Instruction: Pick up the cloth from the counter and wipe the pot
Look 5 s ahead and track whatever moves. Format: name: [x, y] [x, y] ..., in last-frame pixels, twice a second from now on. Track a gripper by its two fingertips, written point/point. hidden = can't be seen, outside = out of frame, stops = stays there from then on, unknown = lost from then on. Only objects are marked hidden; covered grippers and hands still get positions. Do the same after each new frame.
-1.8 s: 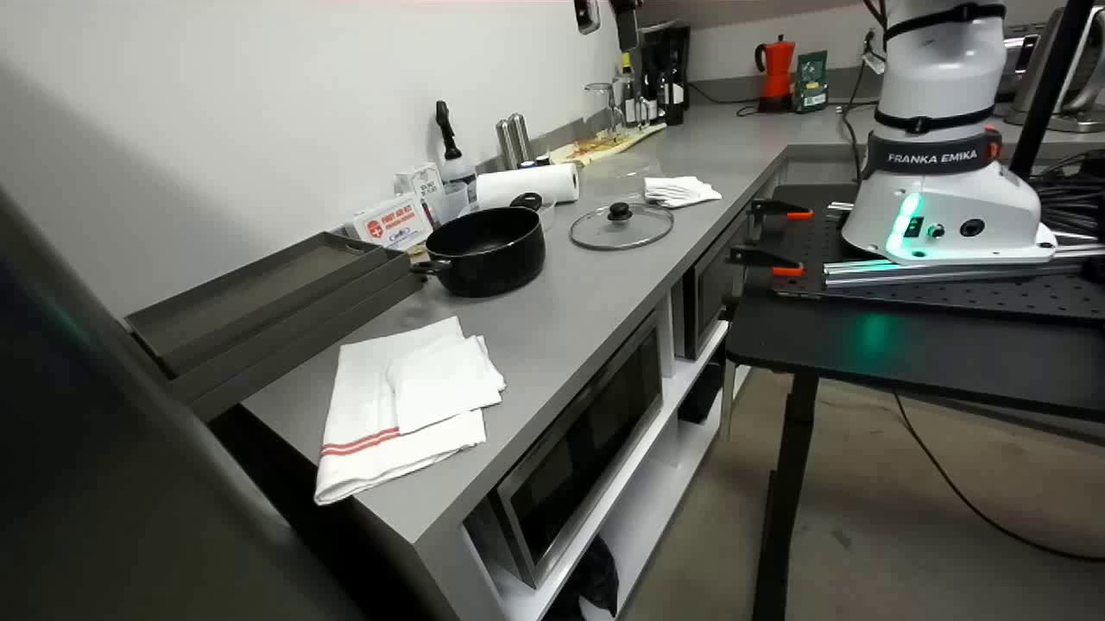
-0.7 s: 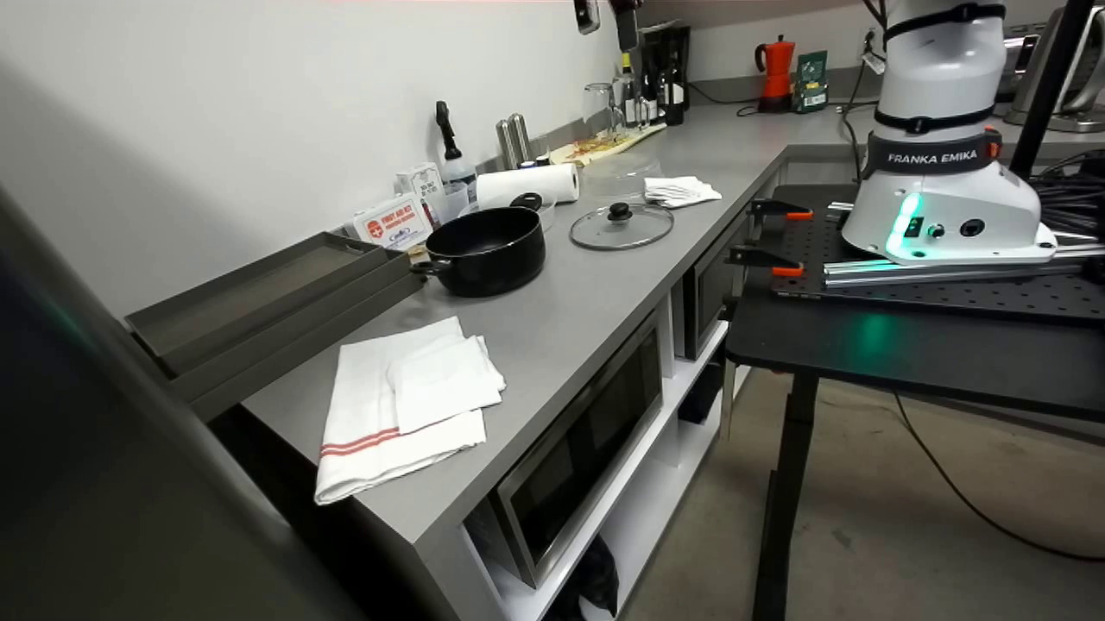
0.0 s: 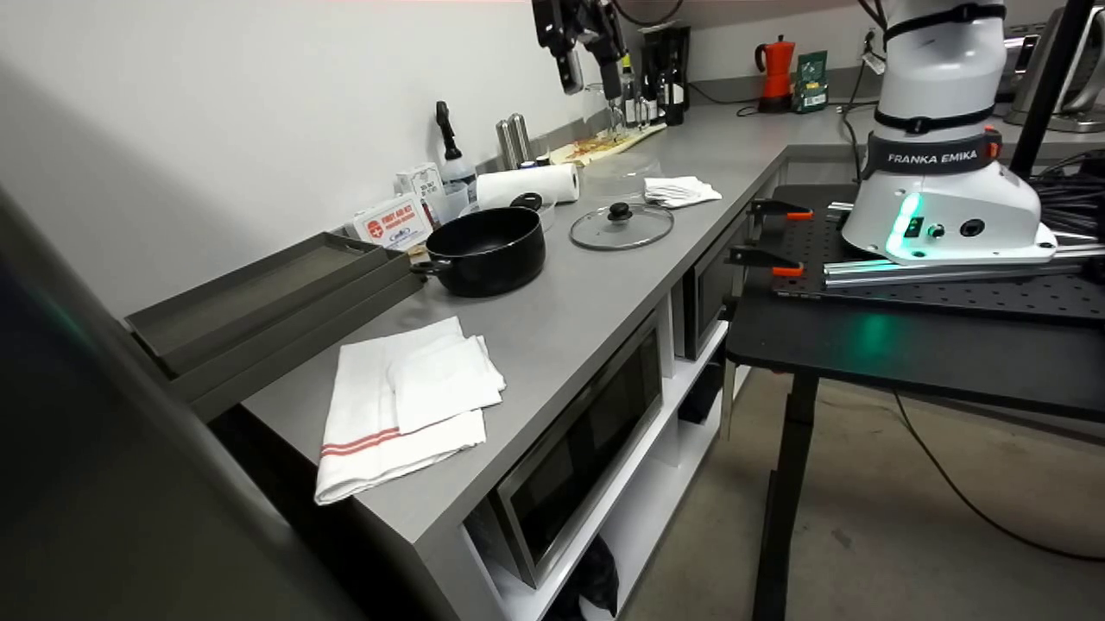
gripper: [613, 98]/[576, 94] [573, 160]/[539, 169] [528, 215]/[498, 239] [499, 265]/[467, 296] [483, 302]/[450, 334] [483, 326]/[450, 357] [471, 335]/[434, 359] [477, 323]/[440, 344] [490, 338]/[455, 360] stops

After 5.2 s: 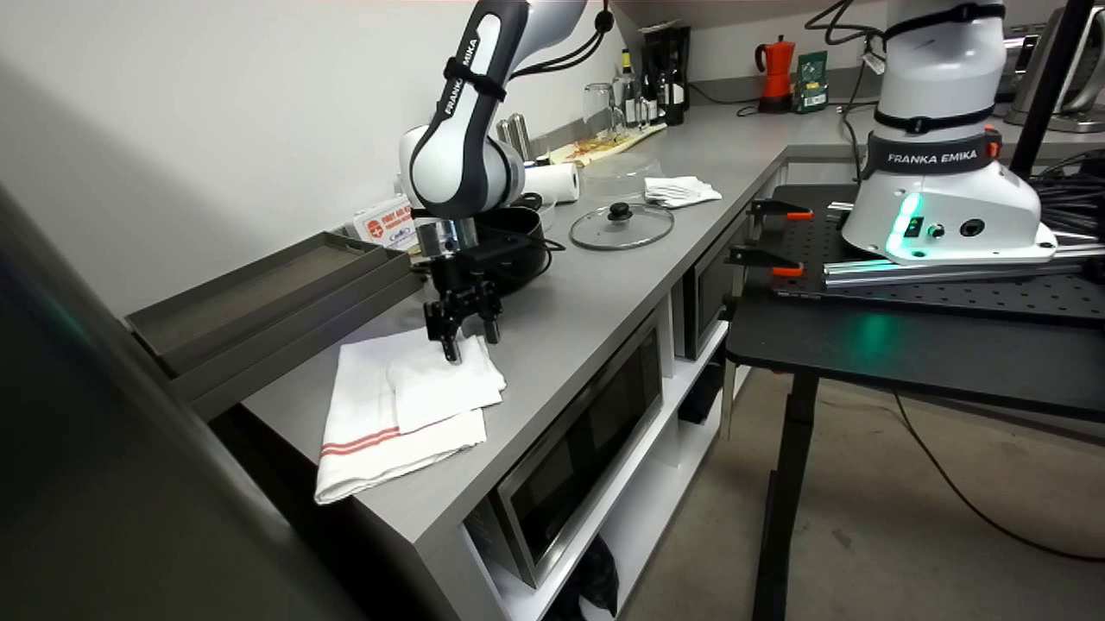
small white cloth: [444, 381] [444, 381] [444, 381] [445, 381] [442, 379] [429, 371] [418, 324] [416, 263] [434, 219] [458, 197] [492, 221]
gripper: [492, 343]/[457, 363] [490, 346]/[456, 365] [489, 349]/[454, 369] [481, 359]/[462, 370] [468, 365]/[462, 369] [444, 344]/[439, 347] [433, 296]/[427, 300] [432, 240]/[426, 242] [448, 194]/[441, 196] [473, 177]/[467, 179] [502, 201]/[496, 203]

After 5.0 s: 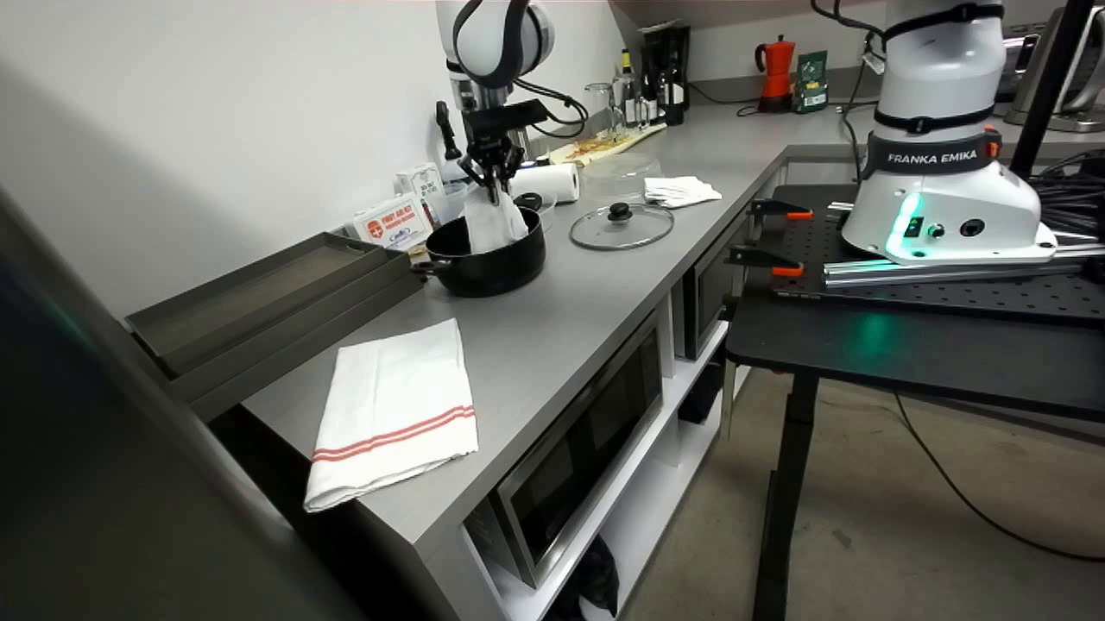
small white cloth: [492, 221] [497, 237] [499, 246] [500, 254] [497, 255] [493, 257] [490, 259] [489, 259] [486, 260] [478, 264] [469, 269]
gripper: [502, 201]/[496, 203] [510, 224]/[504, 227] [514, 235]/[508, 238] [522, 250]/[517, 253] [524, 262]/[519, 265] [523, 262]/[518, 265] [520, 263]/[515, 266] [521, 264]/[516, 267] [521, 264]/[516, 267] [506, 273]/[501, 276] [490, 284]/[485, 286]

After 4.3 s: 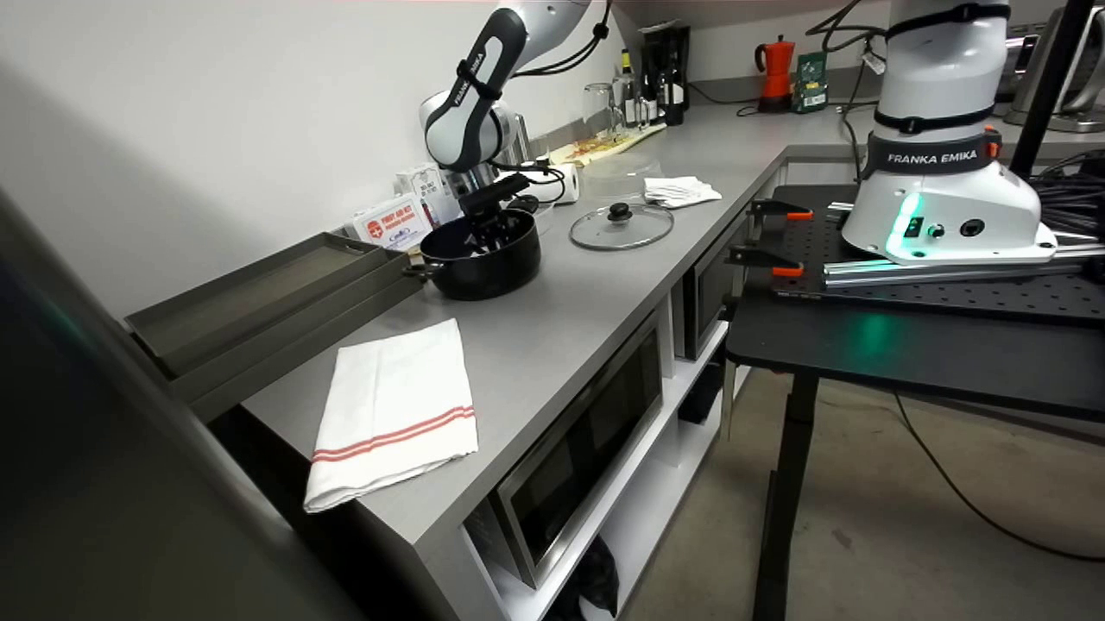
small white cloth: [482, 262] [472, 267] [462, 273] [458, 274] [461, 269] [463, 266] [464, 267] [464, 269] [472, 265] [473, 271] [473, 274]
gripper: [513, 269]/[508, 271] [494, 281]/[489, 284] [485, 287]/[480, 290] [488, 283]/[483, 286] [493, 270]/[488, 273] [490, 273]/[485, 275] [483, 287]/[477, 290] [489, 278]/[484, 281] [499, 265]/[494, 267] [501, 277]/[496, 280] [498, 278]/[494, 281]

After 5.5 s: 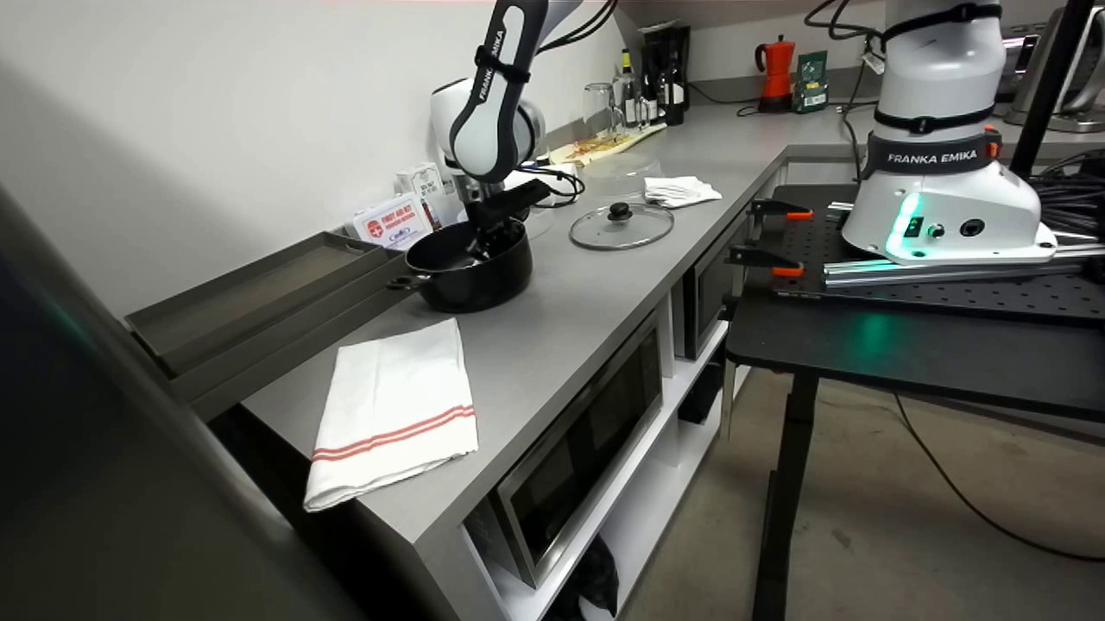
small white cloth: [480, 276] [488, 271] [484, 261] [479, 251] [482, 233] [492, 209] [502, 184] [519, 173] [538, 181] [556, 204] [589, 238]
gripper: [509, 278]/[504, 280] [516, 266]/[511, 269] [513, 261]/[509, 264] [496, 248]/[491, 251] [487, 224]/[482, 227] [489, 185]/[483, 187] [511, 163]/[505, 164] [537, 157]/[531, 156] [553, 166]/[546, 164] [571, 191]/[565, 190] [607, 223]/[600, 223]

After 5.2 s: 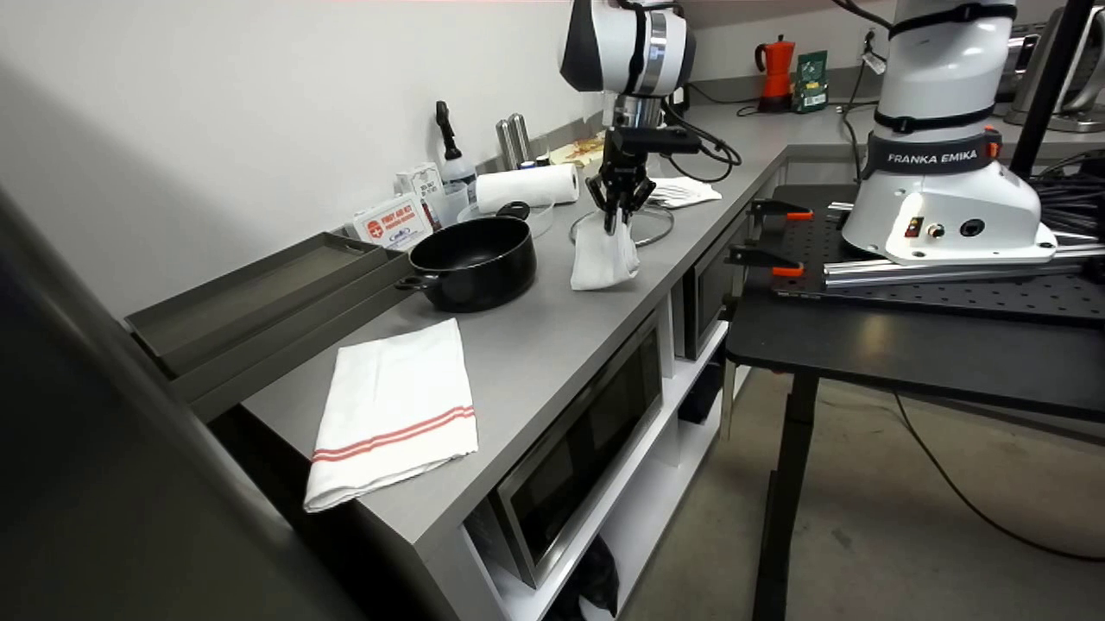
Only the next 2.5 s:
small white cloth: [604, 254] [609, 269] [611, 273] [607, 273] [599, 274] [591, 276]
gripper: [616, 234]/[609, 235] [624, 254]/[617, 255] [632, 261]/[626, 263] [621, 259]/[616, 261] [613, 258]/[605, 262] [620, 249]/[593, 263]

